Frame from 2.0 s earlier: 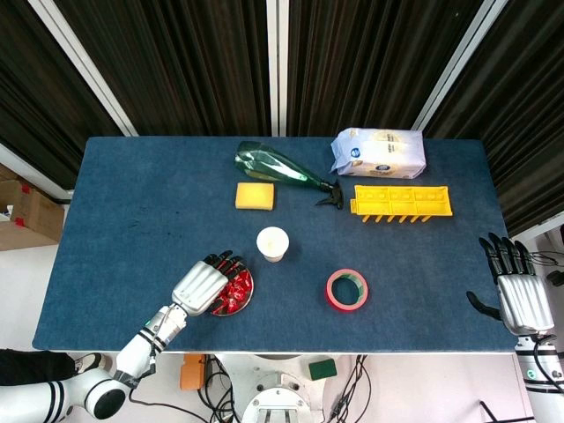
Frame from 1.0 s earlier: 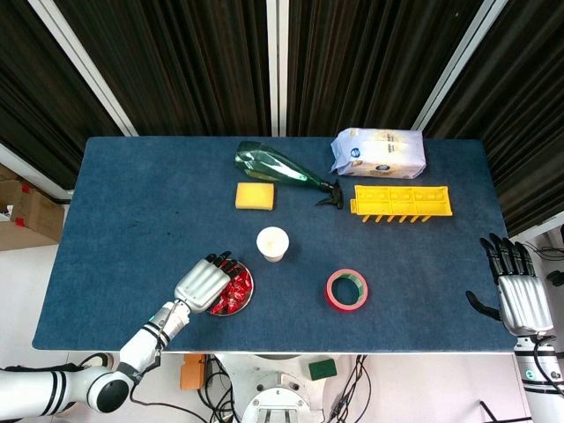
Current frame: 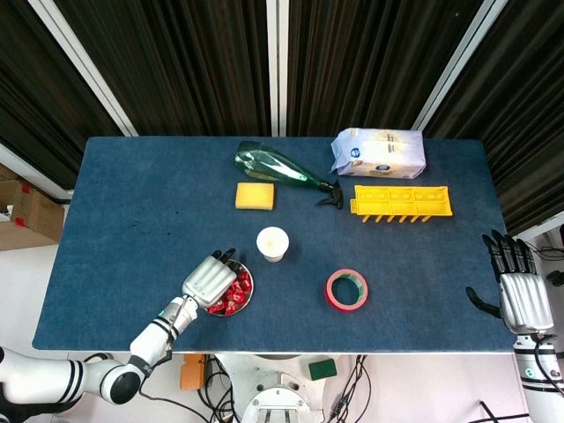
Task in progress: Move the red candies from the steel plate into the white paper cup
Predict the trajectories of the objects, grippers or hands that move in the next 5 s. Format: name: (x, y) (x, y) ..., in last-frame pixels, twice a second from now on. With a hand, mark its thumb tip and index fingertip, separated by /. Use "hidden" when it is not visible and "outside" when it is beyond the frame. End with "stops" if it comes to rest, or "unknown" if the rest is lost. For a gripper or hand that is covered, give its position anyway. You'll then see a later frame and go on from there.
red wrapped candy: (235, 277) (235, 279) (235, 278) (245, 266) (273, 252) (281, 245) (276, 250) stops
left robot hand: (228, 287)/(240, 271) (231, 286)/(241, 272) (232, 286)/(242, 272) (241, 270)/(251, 255) (270, 256)/(280, 240) (277, 249)/(289, 231) (260, 255)/(277, 231) (214, 285)/(233, 254) (222, 310)/(238, 276) (222, 309)/(237, 278) (225, 305)/(237, 279)

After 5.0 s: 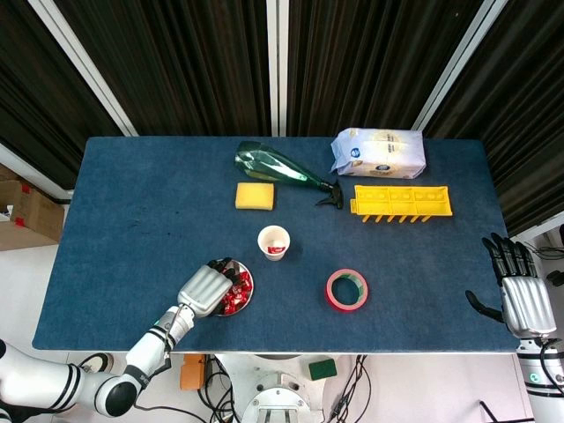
red wrapped candy: hidden hidden hidden hidden (236, 282) (262, 265) (287, 254) (286, 249) (282, 247) (278, 245) (275, 244)
left robot hand: (225, 305)/(237, 279) (227, 299)/(238, 278) (229, 295)/(238, 275) (231, 293)/(241, 275) (234, 287)/(244, 271) (259, 271)/(271, 253) (284, 261)/(296, 242) (283, 255)/(295, 237) (280, 252)/(291, 234) (275, 251)/(288, 232) (252, 262)/(265, 242)

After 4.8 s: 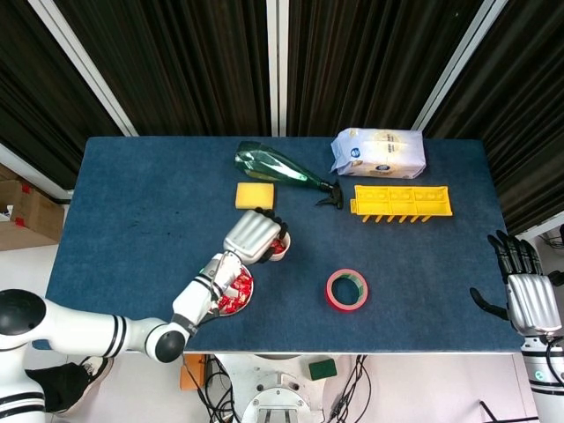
red wrapped candy: hidden (217, 287) (217, 287) (217, 287) (217, 287) (217, 289) (218, 291) (221, 291) (224, 283) (244, 260) (269, 242)
left robot hand: (271, 251)/(285, 231) (224, 278)/(234, 258) (209, 297)/(225, 274) (207, 299)/(225, 275) (208, 297)/(225, 277) (210, 298)/(224, 280) (214, 299)/(226, 281) (219, 297)/(229, 279) (221, 289)/(232, 271) (239, 268)/(251, 247) (262, 249)/(274, 226)

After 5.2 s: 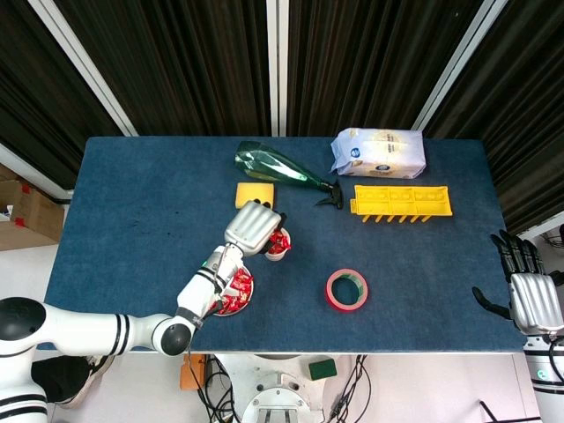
left robot hand: (271, 245)/(284, 222) (271, 246)/(285, 224) (269, 247)/(283, 223) (267, 249)/(285, 224) (269, 251)/(285, 228) (231, 275)/(243, 249) (211, 308)/(223, 283) (218, 321)/(236, 294) (223, 315)/(237, 292) (227, 312)/(238, 295) (230, 307)/(237, 292)
right robot hand: (473, 288)/(491, 235) (474, 288)/(492, 235) (471, 289)/(489, 236) (471, 289)/(488, 236) (470, 288)/(487, 236) (467, 290)/(482, 238) stops

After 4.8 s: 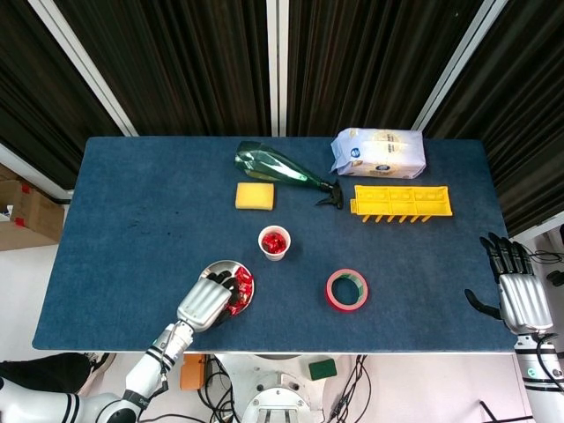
red wrapped candy: (234, 306) (234, 296) (245, 277) (269, 248) (274, 243) stops
left robot hand: (230, 311)/(237, 296) (231, 300)/(237, 285) (241, 281)/(248, 265) (264, 253)/(273, 235) (266, 250)/(276, 230) (251, 270)/(261, 248) (232, 302)/(242, 282) (235, 307)/(247, 284) (238, 306)/(249, 286) (238, 305)/(248, 287) (235, 302)/(246, 284)

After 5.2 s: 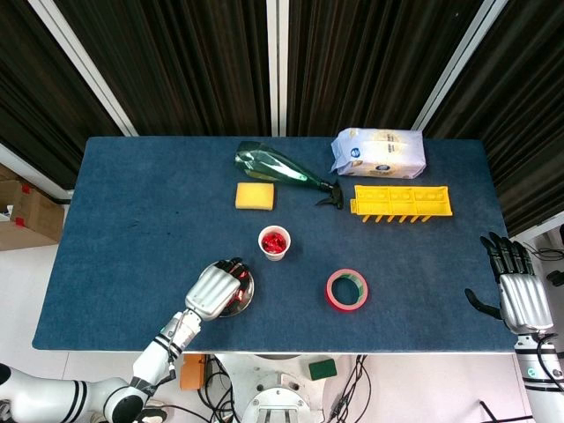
red wrapped candy: (237, 294) (245, 260) (269, 242) (269, 240) stops
red wrapped candy: (238, 285) (238, 285) (238, 285) (238, 285) (238, 285) (238, 285) (238, 285) (237, 286) (241, 278) (254, 248) (268, 237)
left robot hand: (233, 300)/(246, 282) (242, 267)/(252, 247) (267, 249)/(278, 228) (267, 249)/(281, 219) (234, 275)/(244, 251) (229, 288)/(240, 266) (231, 291)/(244, 271) (233, 291)/(243, 271) (237, 284)/(246, 265) (248, 254)/(258, 234) (261, 244)/(272, 223)

